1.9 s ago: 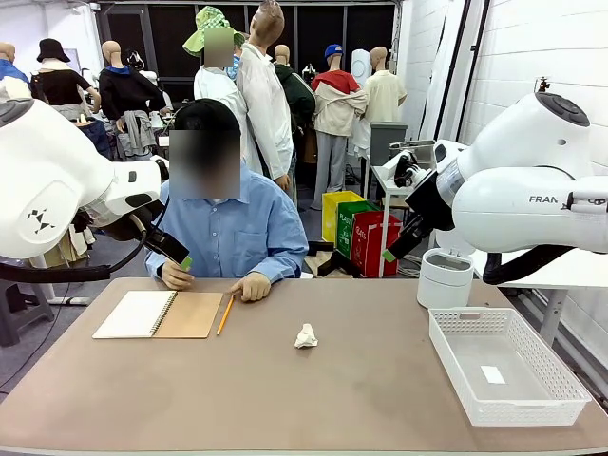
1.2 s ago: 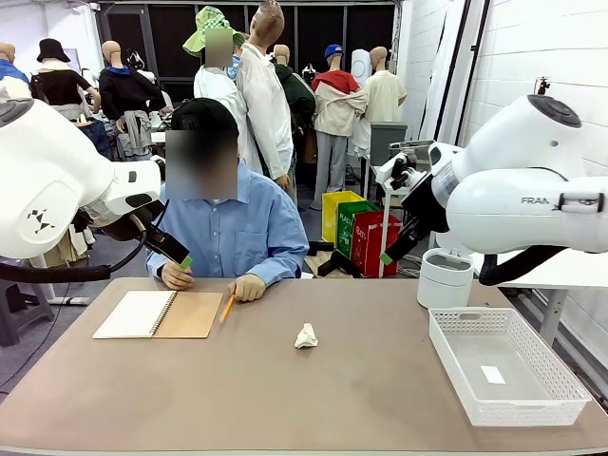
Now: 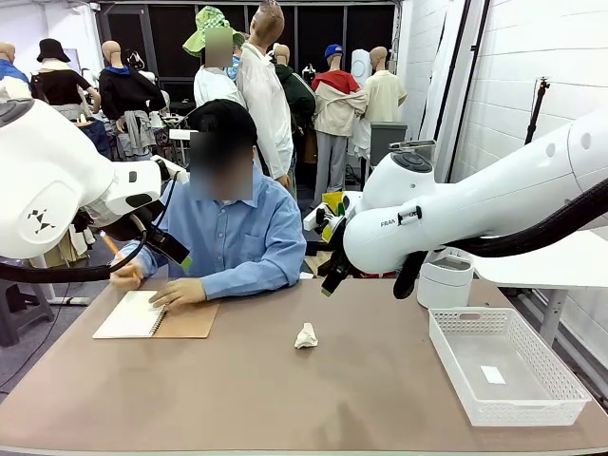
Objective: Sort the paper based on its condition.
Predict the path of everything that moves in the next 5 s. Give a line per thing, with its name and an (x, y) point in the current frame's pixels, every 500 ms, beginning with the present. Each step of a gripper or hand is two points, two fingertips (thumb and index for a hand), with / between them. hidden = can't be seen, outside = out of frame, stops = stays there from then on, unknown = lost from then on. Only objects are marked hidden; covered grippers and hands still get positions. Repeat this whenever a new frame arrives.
crumpled white paper ball: (306, 336) (306, 336) (306, 336) (306, 336) (306, 336) (306, 336) (306, 337) (305, 337) (305, 337) (336, 300) (367, 263)
orange pencil: (121, 257) (122, 284) (122, 302) stops
hand on the left: (139, 275)/(136, 281) (139, 297)/(135, 305) (140, 314)/(136, 321) (142, 320)/(139, 326) (144, 322)/(140, 327) (146, 322)/(141, 327) (145, 321)/(140, 326) (142, 321)/(136, 326) stops
hand on the right: (160, 292)/(149, 301) (165, 293)/(150, 308) (169, 294)/(149, 314) (169, 294)/(146, 319) (169, 294)/(146, 319) stops
robot's right gripper: (344, 270)/(325, 292) (344, 270)/(325, 293) (327, 290)/(312, 314) (316, 307)/(304, 331) (310, 320)/(299, 343) (310, 323)/(300, 346) (310, 326)/(300, 349) (310, 330)/(302, 348) (306, 334)/(301, 344) (310, 321)/(306, 327) (368, 265)/(360, 269)

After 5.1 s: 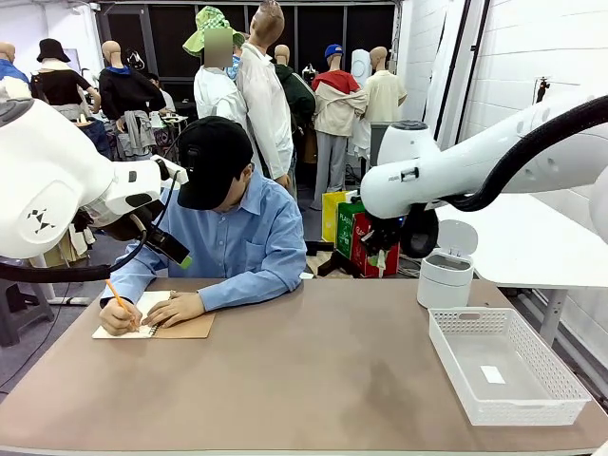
crumpled white paper ball: (378, 259) (386, 260) (392, 256) (415, 252) (430, 252) (437, 254) (440, 255) (442, 257) hidden hidden hidden
orange pencil: (123, 304) (122, 304) (121, 305) (117, 305) (115, 305) (114, 305) (114, 305) (113, 305) (111, 305) stops
hand on the left: (138, 322)/(132, 327) (137, 322)/(131, 327) (135, 322)/(130, 327) (133, 321)/(127, 326) (132, 321)/(126, 326) (131, 321)/(125, 326) (130, 321)/(124, 326) (129, 321)/(123, 326) (126, 321)/(120, 326) (121, 320)/(116, 325) (120, 321)/(114, 326)
robot's right gripper: (377, 261)/(370, 265) (389, 263)/(381, 266) (396, 255)/(387, 257) (426, 250)/(416, 251) (438, 252)/(428, 251) (445, 253)/(435, 252) (451, 256)/(441, 256) (452, 258)/(440, 258) (461, 253)/(432, 251) stops

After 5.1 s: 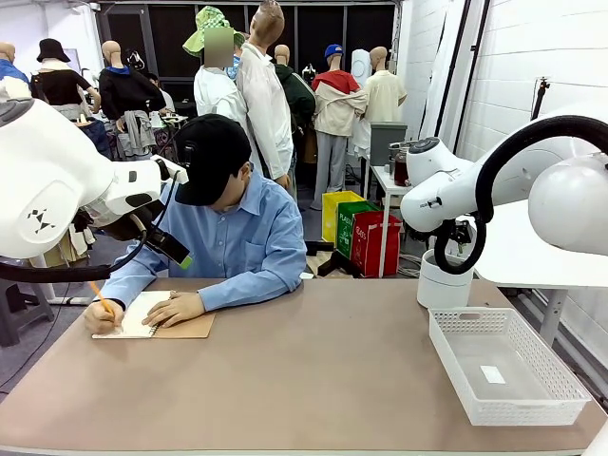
robot's right gripper: (461, 251)/(429, 248) (461, 251)/(429, 248) (443, 240)/(411, 237) (407, 231)/(374, 233) (384, 238)/(355, 245) (385, 239)/(357, 246) (374, 240)/(346, 247) (358, 239)/(330, 250) (358, 250)/(330, 264) stops

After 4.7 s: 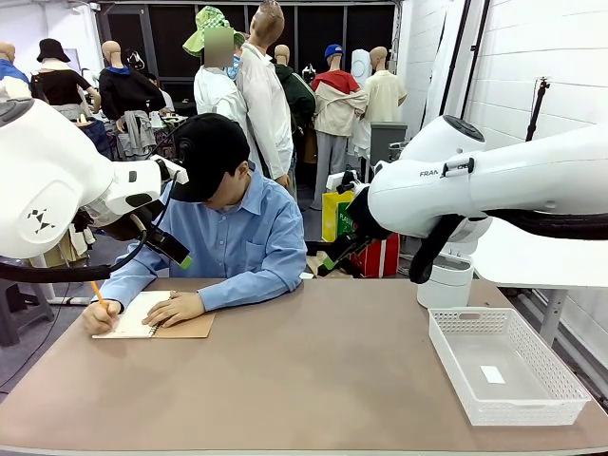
hand on the left: (114, 318)/(110, 326) (113, 318)/(110, 326) (111, 318)/(108, 326) (108, 317)/(105, 325) (108, 317)/(105, 325) (108, 317)/(105, 326) (108, 317)/(105, 326) (107, 317)/(104, 326) (104, 318)/(101, 326) stops

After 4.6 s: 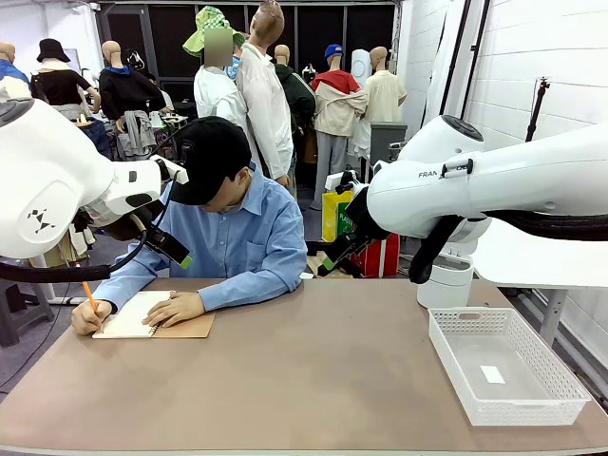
orange pencil: (93, 306) (92, 306) (91, 306) (96, 306) (123, 306) (151, 306) (188, 311) (224, 317) stops
white notebook page: (134, 314) (134, 314) (134, 314) (134, 314) (134, 314) (134, 314) (134, 314) (135, 314) (141, 310) (146, 304) (150, 297)
hand on the left: (103, 318)/(99, 326) (101, 318)/(98, 326) (100, 318)/(97, 327) (102, 318)/(98, 327) (118, 316)/(110, 326) (133, 315)/(121, 326) (143, 318)/(133, 328) (148, 323)/(143, 331) (151, 319)/(145, 327) (163, 310)/(156, 319) (174, 300)/(164, 308)
hand on the right: (169, 294)/(143, 322) (169, 294)/(143, 322) (169, 294)/(143, 322) (169, 295)/(145, 321) (169, 295)/(156, 315) (169, 296)/(167, 308) (191, 301)/(197, 309) (210, 310)/(215, 319) (172, 319)/(161, 338) (167, 322)/(156, 337) (165, 322)/(154, 336)

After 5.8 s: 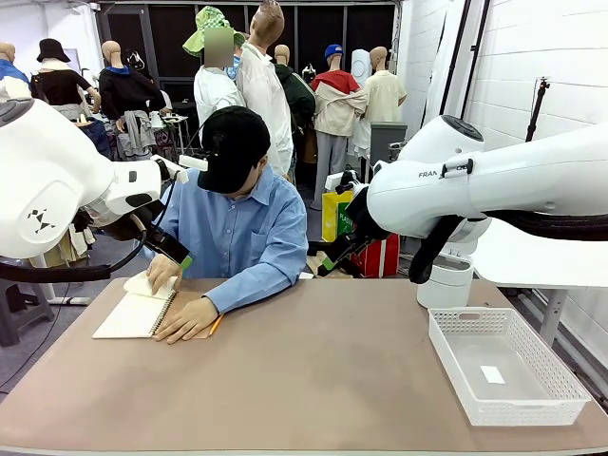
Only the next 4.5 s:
white notebook page: (150, 285) (163, 268) (184, 265) (199, 264) (203, 263) (205, 262) (205, 257) (203, 259) (197, 257) (197, 252)
hand on the left: (176, 286)/(155, 292) (184, 271)/(173, 273) (195, 259)/(188, 266) (196, 260)/(188, 270) (200, 255)/(194, 264) (209, 256)/(206, 264) (201, 250)/(204, 254) (203, 240)/(211, 240) (196, 241)/(209, 242) (193, 238)/(200, 243)
hand on the right: (165, 322)/(154, 336) (165, 322)/(154, 336) (176, 302)/(167, 319) (212, 249)/(201, 268) (222, 263)/(213, 269) (225, 253)/(211, 262) (214, 244)/(201, 255) (214, 241)/(194, 258) (214, 244)/(191, 261) (198, 237)/(184, 247)

